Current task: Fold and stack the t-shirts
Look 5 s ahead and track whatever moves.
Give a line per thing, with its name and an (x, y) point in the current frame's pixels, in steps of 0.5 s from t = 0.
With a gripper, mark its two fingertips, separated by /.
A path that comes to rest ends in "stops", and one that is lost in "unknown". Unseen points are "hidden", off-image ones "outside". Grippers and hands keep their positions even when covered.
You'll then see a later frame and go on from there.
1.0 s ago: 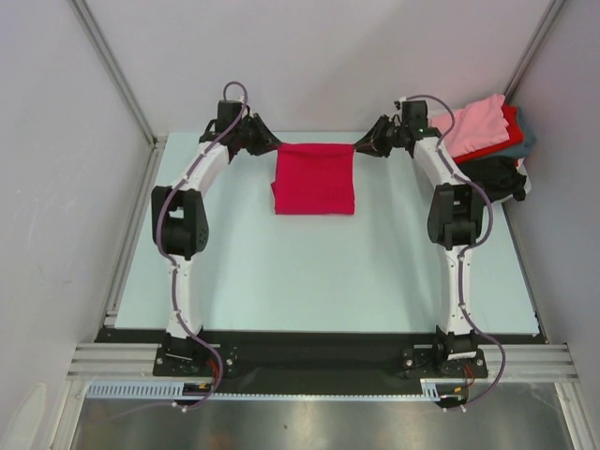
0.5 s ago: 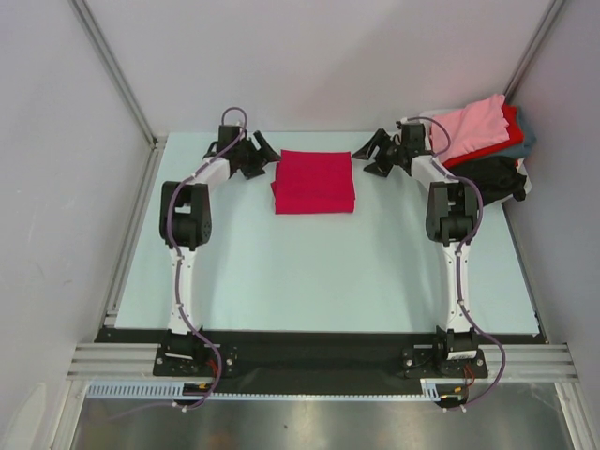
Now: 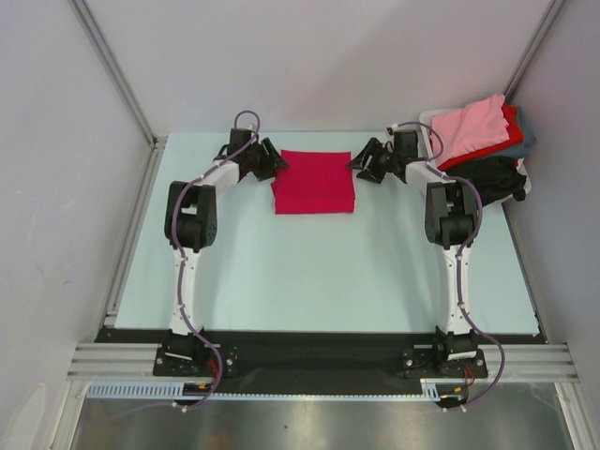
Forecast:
robot's left gripper: (277, 173)/(288, 166) (273, 186)/(284, 178) (277, 190)/(286, 184) (274, 187)/(288, 180) (277, 175)/(291, 169) (284, 179)/(285, 178) (283, 179)/(283, 179) (277, 189)/(287, 185) (279, 194)/(284, 192) (282, 198)/(282, 198) (268, 203)/(281, 197)
robot's right gripper: (348, 167)/(358, 176) (347, 180)/(354, 184) (347, 186)/(354, 192) (348, 189)/(355, 194) (349, 189)/(355, 194) (352, 192)/(352, 192) (352, 190)/(352, 190) (350, 192)/(352, 193) (352, 196)/(352, 196) (354, 204)/(354, 204) (351, 201)/(357, 206)

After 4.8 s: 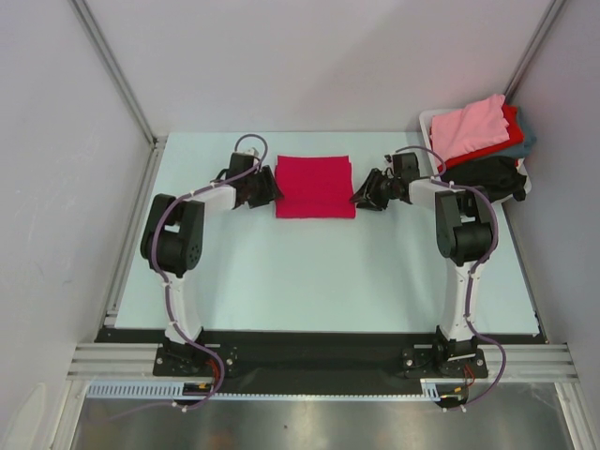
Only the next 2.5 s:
folded crimson t-shirt: (315, 188) (315, 188) (276, 191) (240, 195) (228, 196) (228, 196)
robot's left gripper: (269, 201)/(282, 196) (276, 202)/(283, 199) (268, 201)/(268, 201) (173, 217)/(194, 201) (192, 179)/(218, 165) (257, 193)/(284, 190)
robot's right gripper: (351, 201)/(357, 206) (352, 203)/(357, 206) (353, 203)/(359, 208) (355, 194)/(364, 201) (360, 189)/(376, 198) (392, 200)/(416, 210)

